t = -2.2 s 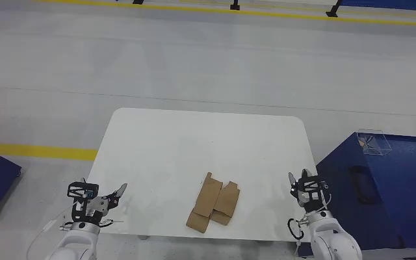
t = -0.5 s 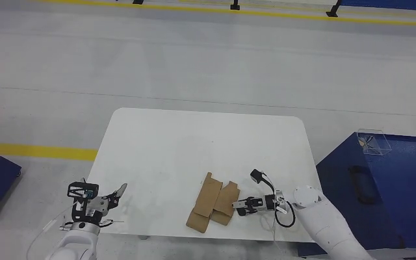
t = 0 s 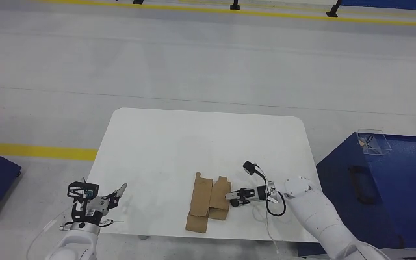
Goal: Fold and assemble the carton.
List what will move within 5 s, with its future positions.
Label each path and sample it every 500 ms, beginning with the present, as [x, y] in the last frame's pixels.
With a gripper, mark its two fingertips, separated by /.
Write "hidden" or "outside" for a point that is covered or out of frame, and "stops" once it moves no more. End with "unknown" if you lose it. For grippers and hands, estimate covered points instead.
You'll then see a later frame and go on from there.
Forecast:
brown cardboard carton: [208, 201] [201, 200] [201, 200] [197, 201] [202, 175] [223, 155] [230, 157] [226, 150] [221, 143] [225, 138] [241, 136]
robot's right gripper: [225, 196]/[230, 200] [217, 192]/[221, 196] [216, 191]/[222, 197] [206, 195]/[209, 197] [204, 165]/[204, 165] [254, 163]/[254, 163] [254, 164]/[254, 163] [258, 164]/[258, 164] [287, 146]/[286, 147] [226, 154]/[226, 155] [250, 129]/[250, 129]

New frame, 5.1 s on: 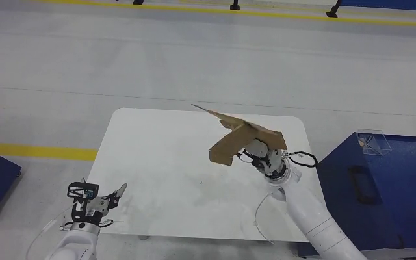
brown cardboard carton: [244, 135] [222, 154] [209, 165] [229, 144] [225, 150] [221, 156] [221, 160] [223, 165] [213, 181] [219, 177] [215, 167]
robot's right gripper: [255, 135]/[254, 136] [226, 167]/[226, 167] [225, 170]/[224, 170] [250, 149]/[251, 148] [253, 149]/[254, 148] [241, 163]/[242, 163] [238, 169]/[238, 169] [248, 178]/[248, 177] [231, 190]/[230, 190] [233, 189]/[232, 189] [258, 156]/[258, 157]

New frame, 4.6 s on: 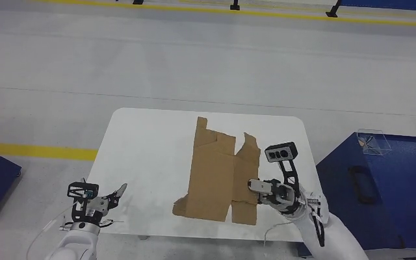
brown cardboard carton: [221, 175] [213, 165] [206, 155] [234, 144] [234, 172] [221, 182] [246, 164] [255, 162] [211, 198] [247, 211] [209, 208]
robot's right gripper: [247, 183]/[247, 184] [241, 163]/[241, 164] [209, 178]/[209, 178] [258, 152]/[258, 152] [272, 191]/[271, 191] [226, 200]/[225, 200] [250, 186]/[250, 185] [270, 171]/[270, 170] [230, 209]/[230, 208] [263, 223]/[263, 222] [225, 218]/[225, 218]

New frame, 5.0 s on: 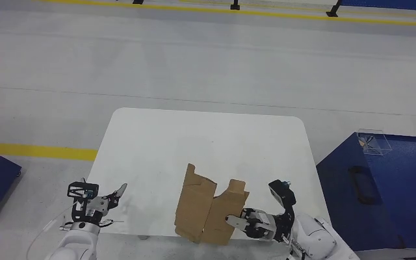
brown cardboard carton: [209, 208] [203, 211] [199, 218] [194, 225] [192, 228] [195, 200] [217, 196] [220, 196] [224, 197] [229, 200] [226, 206]
robot's left gripper: [85, 179]/[128, 185] [102, 175]/[138, 183] [160, 203]/[161, 217] [180, 215]/[181, 226] [183, 223]/[183, 223] [185, 204]/[184, 204] [206, 190]/[206, 190] [208, 192]/[208, 192] [205, 188]/[197, 186] [176, 181]/[147, 177] [177, 181]/[153, 181]
robot's right gripper: [225, 218]/[225, 218] [215, 219]/[215, 219] [215, 222]/[215, 222] [210, 230]/[210, 230] [212, 232]/[207, 229] [238, 219]/[225, 197] [237, 227]/[230, 194] [219, 224]/[219, 215] [225, 216]/[225, 215] [231, 212]/[231, 211] [229, 219]/[229, 218]

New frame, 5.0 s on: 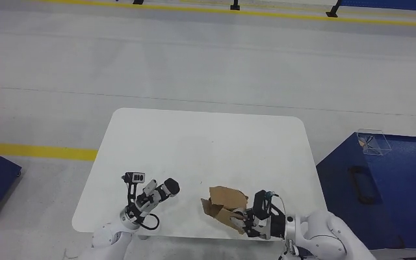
brown cardboard carton: [226, 206] [217, 223] [205, 248] [218, 233] [225, 227] [224, 231] [219, 235] [216, 235] [216, 235] [211, 235] [204, 226]
robot's left gripper: [177, 181]/[153, 181] [194, 194]/[175, 200] [215, 221]/[194, 225] [213, 217]/[191, 219] [208, 209]/[187, 213] [198, 197]/[175, 206] [192, 193]/[175, 202] [176, 213]/[188, 229] [178, 218]/[196, 236] [186, 223]/[203, 233] [201, 225]/[201, 225]
robot's right gripper: [229, 219]/[229, 218] [233, 242]/[233, 242] [231, 251]/[231, 251] [231, 246]/[231, 246] [229, 254]/[229, 253] [235, 243]/[235, 243] [231, 250]/[231, 250] [223, 241]/[223, 241] [222, 239]/[222, 239] [219, 241]/[219, 241] [221, 234]/[221, 233]

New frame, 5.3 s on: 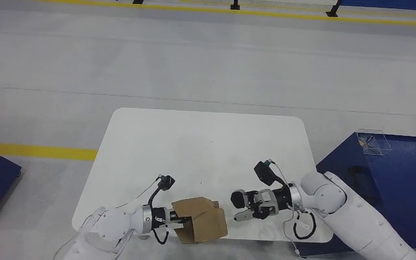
brown cardboard carton: [200, 220] [198, 204] [196, 184] [200, 181] [204, 184] [204, 185] [204, 186] [203, 187] [203, 188] [202, 190] [205, 200]
robot's left gripper: [200, 211]/[201, 211] [201, 206]/[202, 206] [205, 190]/[205, 190] [211, 194]/[211, 194] [213, 194]/[213, 194] [213, 197]/[213, 196] [214, 198]/[213, 197] [211, 196]/[211, 196] [210, 194]/[210, 194] [211, 200]/[211, 200] [215, 214]/[215, 213]
robot's right gripper: [236, 221]/[231, 201] [254, 214]/[244, 180] [249, 191]/[259, 165] [249, 185]/[262, 160] [238, 188]/[254, 164] [225, 201]/[240, 176] [222, 203]/[235, 180] [223, 196]/[235, 172] [223, 203]/[235, 174] [226, 194]/[242, 170] [222, 192]/[239, 169]

